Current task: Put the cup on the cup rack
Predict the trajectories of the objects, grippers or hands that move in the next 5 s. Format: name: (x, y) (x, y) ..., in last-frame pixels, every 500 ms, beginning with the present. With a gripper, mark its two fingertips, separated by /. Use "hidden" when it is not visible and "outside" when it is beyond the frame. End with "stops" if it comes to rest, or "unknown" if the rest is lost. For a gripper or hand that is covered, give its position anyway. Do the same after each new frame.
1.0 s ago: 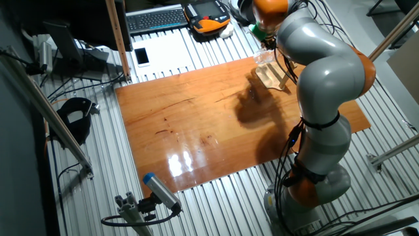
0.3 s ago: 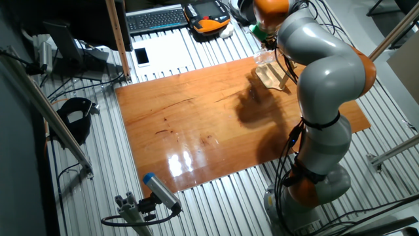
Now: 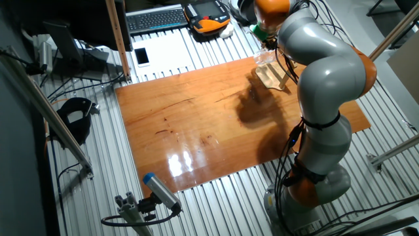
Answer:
robot gripper: (265, 52)/(270, 54) (266, 51)/(270, 53) (267, 51)/(272, 53) (267, 51)/(271, 53) (266, 51)/(271, 53) (266, 49)/(275, 52) (265, 48)/(277, 52) (264, 48)/(278, 51) (261, 46)/(276, 48) (256, 46)/(271, 47) (252, 52)/(265, 51)

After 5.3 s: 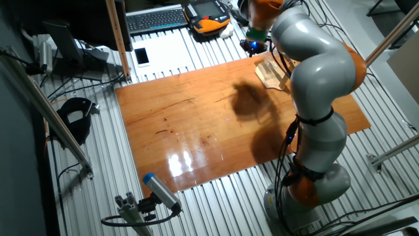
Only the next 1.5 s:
robot gripper: (250, 56)/(262, 54) (247, 61)/(257, 58) (245, 66)/(252, 62) (244, 66)/(251, 62)

